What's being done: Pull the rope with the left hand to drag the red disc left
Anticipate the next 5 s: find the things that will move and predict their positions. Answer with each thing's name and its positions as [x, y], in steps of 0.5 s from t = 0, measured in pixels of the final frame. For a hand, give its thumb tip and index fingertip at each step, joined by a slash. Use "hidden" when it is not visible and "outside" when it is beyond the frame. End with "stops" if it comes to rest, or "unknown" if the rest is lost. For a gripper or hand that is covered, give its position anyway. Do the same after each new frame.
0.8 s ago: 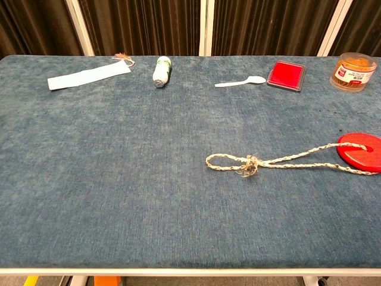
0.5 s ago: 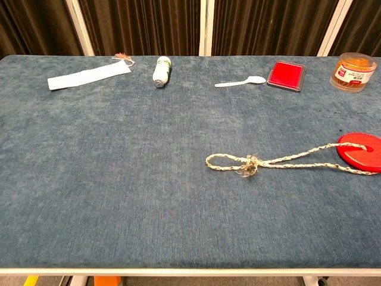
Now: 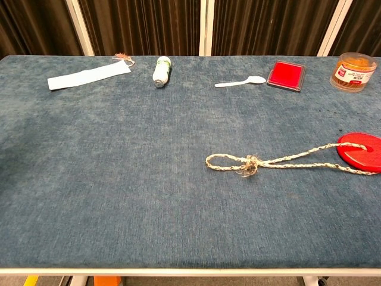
red disc: [365, 153] [365, 153] [365, 153] [365, 153] [365, 153] [365, 153] [359, 154] [243, 151] [115, 142] [77, 137] [74, 137]
knotted beige rope: [285, 161] [285, 161] [285, 161] [285, 162] [286, 163] [288, 164] [277, 166] [151, 129] [43, 108] [22, 118] [24, 128]
white and black robot hand: outside [148, 200]/[201, 127] [173, 202]/[223, 134] [199, 202]/[244, 143] [205, 198]/[243, 147] [212, 199]/[246, 149] [205, 190]/[228, 158] outside outside outside outside

